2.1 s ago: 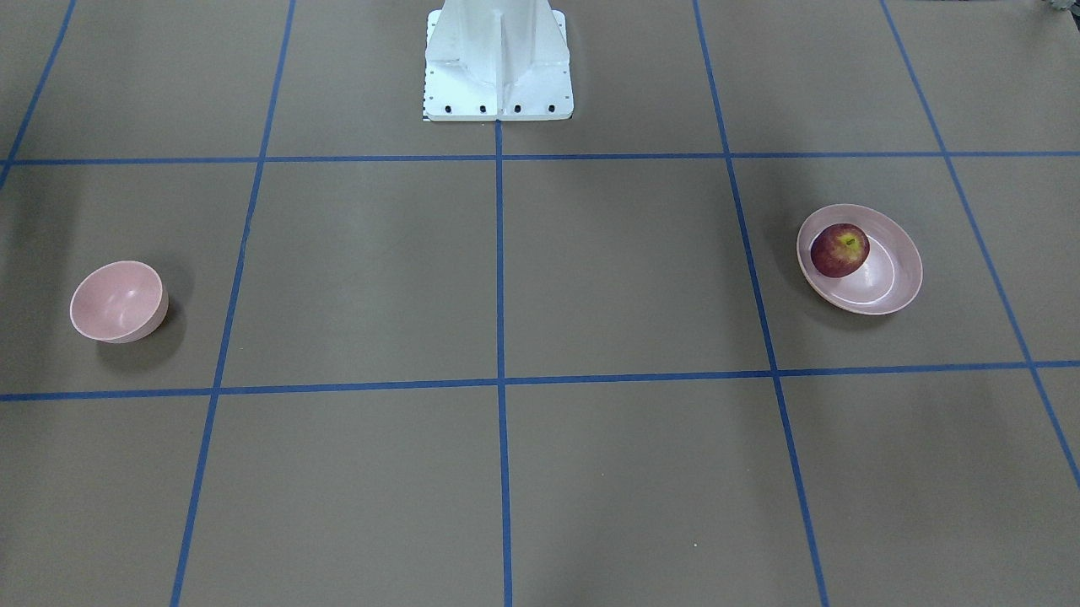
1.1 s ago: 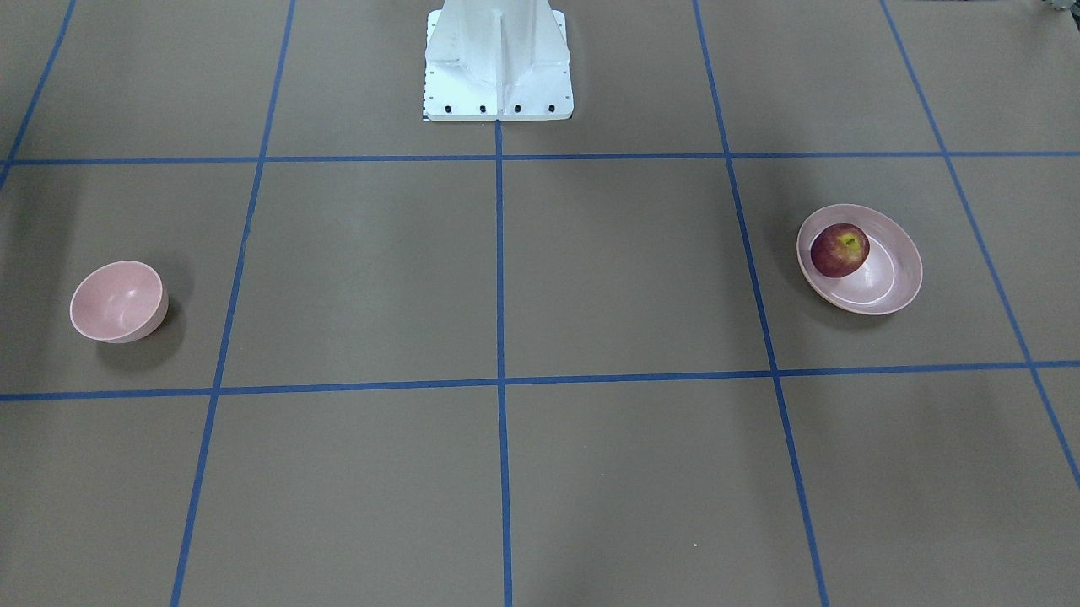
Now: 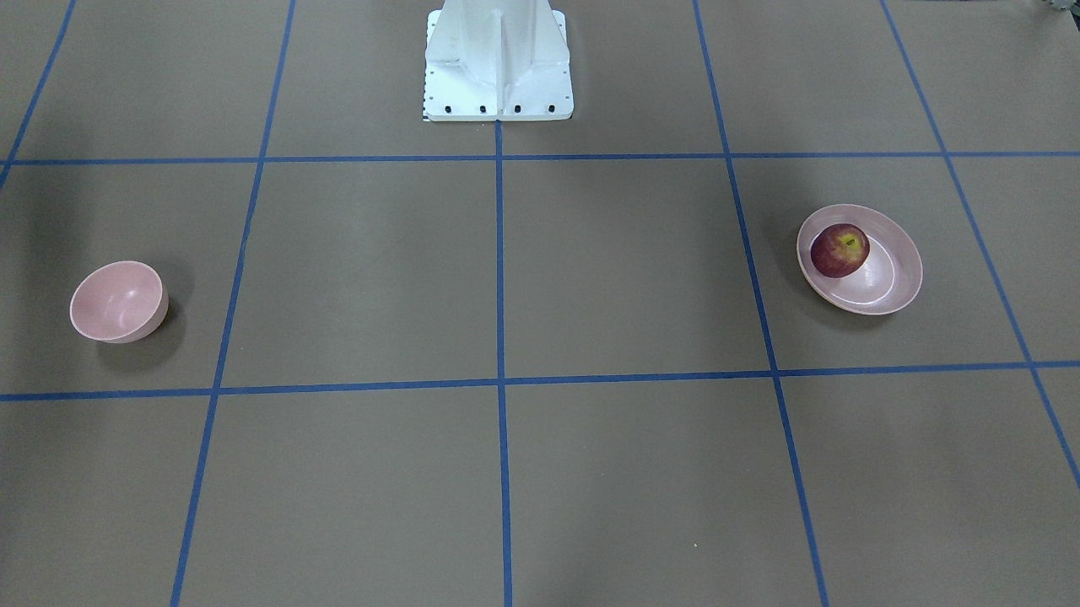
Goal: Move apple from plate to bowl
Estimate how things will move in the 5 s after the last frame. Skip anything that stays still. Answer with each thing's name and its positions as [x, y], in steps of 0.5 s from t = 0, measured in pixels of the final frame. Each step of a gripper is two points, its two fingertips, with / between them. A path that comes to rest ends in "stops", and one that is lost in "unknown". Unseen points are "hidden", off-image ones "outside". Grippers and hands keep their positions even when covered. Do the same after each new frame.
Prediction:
small pink bowl: [118, 302] [118, 302] [118, 302] [118, 302] [118, 302] [137, 302] [180, 304] [233, 308] [294, 312] [364, 315] [381, 314]
robot's left gripper: outside outside/[1078, 264] outside/[1068, 267] outside/[1067, 267] outside/[1067, 268] outside/[1067, 268] outside/[1056, 275] [1027, 292]/[964, 292] [950, 288]/[893, 292] [895, 270]/[841, 275] [885, 255]/[832, 261]
robot's right gripper: outside [18, 292]/outside [116, 285]/[54, 305] [109, 293]/[49, 310] [107, 310]/[50, 326] [112, 313]/[101, 316] [151, 310]/[149, 311] [226, 318]/[223, 318] [309, 322]/[306, 322] [339, 320]/[337, 320] [343, 319]/[340, 319]

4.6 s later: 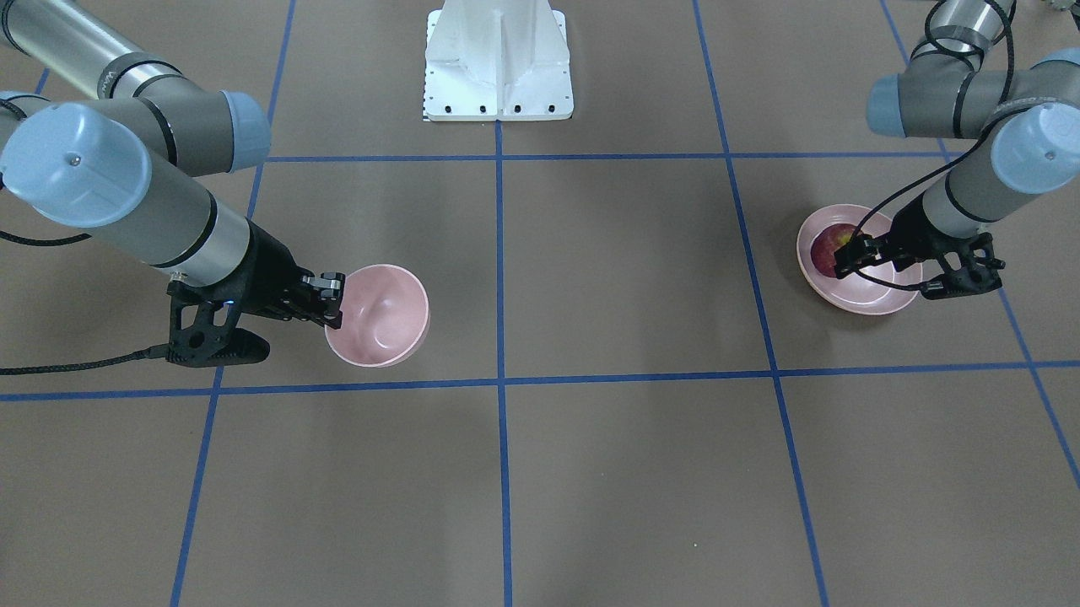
small pink bowl: [376, 315] [381, 314] [386, 312] [386, 312] [416, 306] [464, 315] [507, 325] stops
red apple: [840, 250] [840, 250] [840, 250] [840, 250] [846, 223] [825, 217] [799, 217] [771, 222] [714, 238] [628, 267] [542, 295]
robot's left gripper: [892, 266]/[837, 272] [883, 254]/[829, 260] [871, 251]/[818, 256] [863, 248]/[812, 253] [871, 220]/[824, 226] [842, 209]/[790, 218] [827, 209]/[773, 218] [819, 211]/[765, 220] [711, 215]/[658, 227] [586, 252]/[533, 264] [547, 282]/[495, 295]
robot's right gripper: [341, 320]/[338, 320] [344, 319]/[341, 319] [349, 317]/[347, 317] [352, 317]/[349, 317] [376, 312]/[373, 313] [442, 321]/[439, 321] [471, 329]/[468, 329] [493, 329]/[461, 334] [448, 344]/[383, 350] [317, 358]/[248, 365] [230, 341]/[159, 348]

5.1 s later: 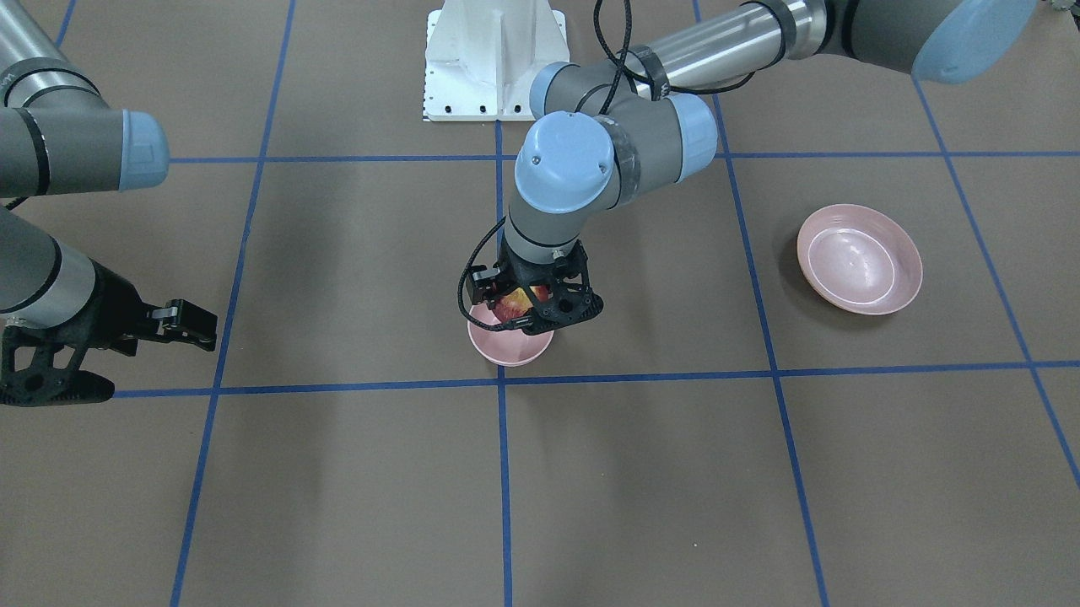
robot's left gripper: [543, 288]/[492, 301] [531, 300]/[481, 314] [533, 313]/[484, 326] [539, 309]/[481, 324] [609, 301]/[546, 308] [773, 247]/[702, 247] [1038, 253]/[958, 255] outside outside outside outside
robot's right gripper: [215, 342]/[143, 348] [184, 349]/[110, 352] [163, 353]/[87, 353] [121, 351]/[42, 354] outside outside outside outside outside outside outside

